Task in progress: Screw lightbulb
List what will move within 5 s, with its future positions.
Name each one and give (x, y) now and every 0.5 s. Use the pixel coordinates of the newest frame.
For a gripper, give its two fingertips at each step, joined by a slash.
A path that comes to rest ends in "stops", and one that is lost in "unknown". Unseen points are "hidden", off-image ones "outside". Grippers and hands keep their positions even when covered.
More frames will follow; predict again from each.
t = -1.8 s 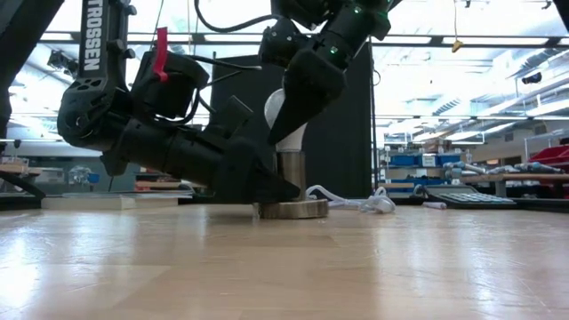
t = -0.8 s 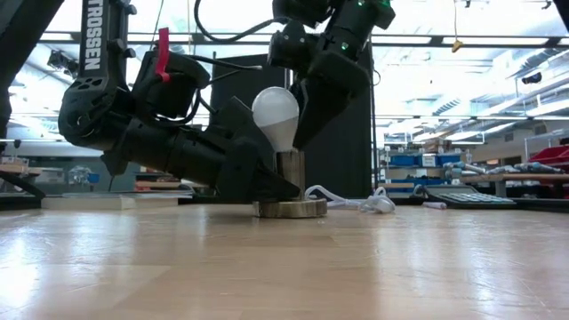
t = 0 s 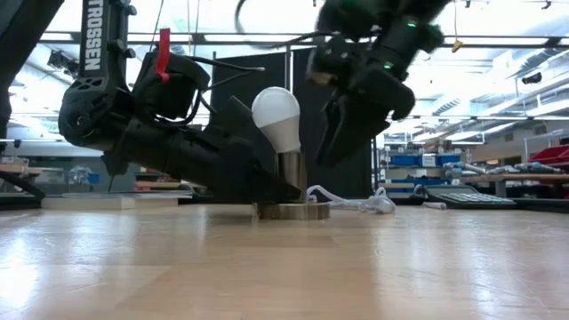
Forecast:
robot's right gripper: (326, 164)/(318, 164) (334, 156)/(325, 157) (325, 59)/(328, 69) (356, 101)/(351, 106) (365, 124)/(359, 127) (361, 123)/(356, 124) (360, 119)/(357, 124) (354, 106)/(352, 116) (310, 136)/(311, 137) (280, 138)/(285, 137) (271, 118)/(278, 124)

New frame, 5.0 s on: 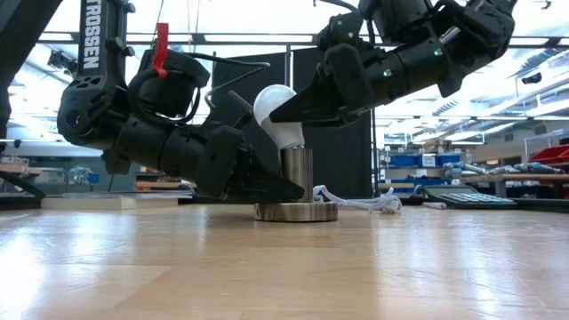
white light bulb: (280, 117) (283, 118) (285, 119) (288, 119) (284, 119) (283, 117) (285, 113) (285, 110) (283, 109) (286, 110) (303, 108)
metal lamp base with socket: (296, 193) (296, 193) (296, 193) (296, 193) (296, 193) (296, 193) (296, 193) (296, 192) (295, 192) (299, 192) (315, 192)
robot's right gripper: (271, 118)/(278, 124) (265, 109)/(271, 120) (267, 116)/(271, 124) (286, 144)/(289, 147) (288, 145)/(291, 146) (320, 137)/(317, 139) (330, 130)/(308, 135) (318, 117)/(281, 120) (315, 115)/(283, 119) (306, 109)/(283, 118) (308, 105)/(287, 118)

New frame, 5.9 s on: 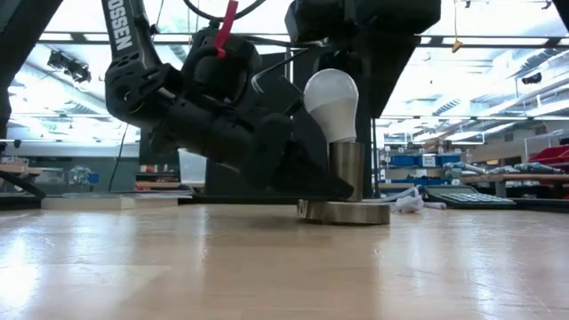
white light bulb: (333, 106) (335, 105) (336, 105) (339, 106) (341, 107) (347, 106) (348, 106) (345, 107) stops
robot's right gripper: (374, 117)/(347, 127) (342, 113)/(325, 123) (342, 126)/(323, 133) (334, 133)/(319, 137) (346, 136)/(324, 138) (362, 135)/(331, 137) (358, 134)/(322, 133) (363, 135)/(319, 132) (359, 134)/(319, 132) (345, 129)/(332, 135) (322, 131)/(342, 140)

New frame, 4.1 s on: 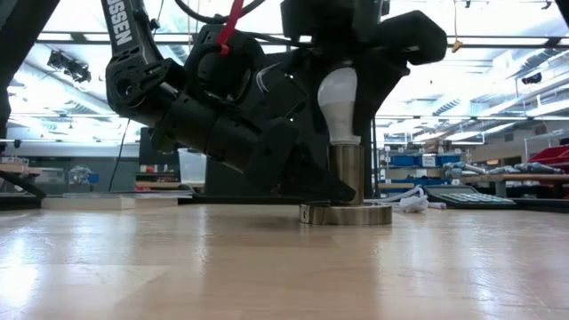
robot's right gripper: (357, 133)/(321, 132) (340, 129)/(336, 136) (321, 131)/(343, 140) (322, 131)/(343, 141) (320, 102)/(339, 118) (321, 74)/(336, 98) (373, 75)/(336, 82) (389, 123)/(337, 122) (374, 127)/(319, 124) (373, 137)/(315, 133) (363, 144)/(318, 140)

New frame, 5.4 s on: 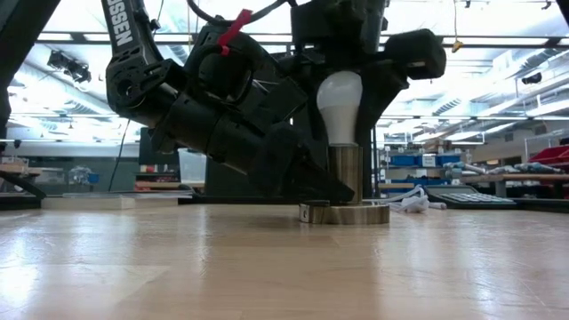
robot's right gripper: (360, 143)/(318, 140) (354, 138)/(325, 143) (328, 135)/(332, 147) (317, 140)/(343, 151) (318, 142)/(346, 151) (317, 130)/(342, 145) (308, 99)/(331, 119) (276, 31)/(298, 67) (382, 40)/(334, 54) (395, 86)/(340, 87) (389, 88)/(338, 92)

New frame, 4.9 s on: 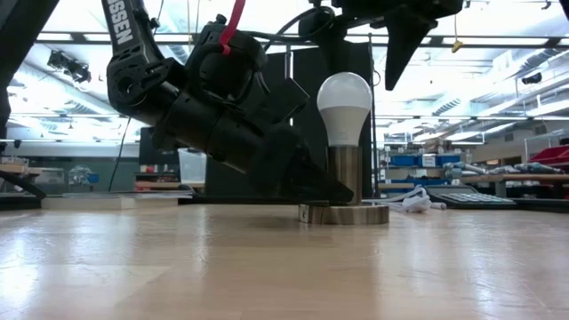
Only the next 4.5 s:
robot's right gripper: (391, 89)/(339, 92) (401, 99)/(352, 99) (427, 103)/(382, 101) (396, 128)/(350, 121) (386, 133)/(337, 129) (374, 133)/(322, 133) (373, 138)/(323, 139) (360, 138)/(318, 140) (355, 138)/(322, 140) (351, 138)/(322, 140)

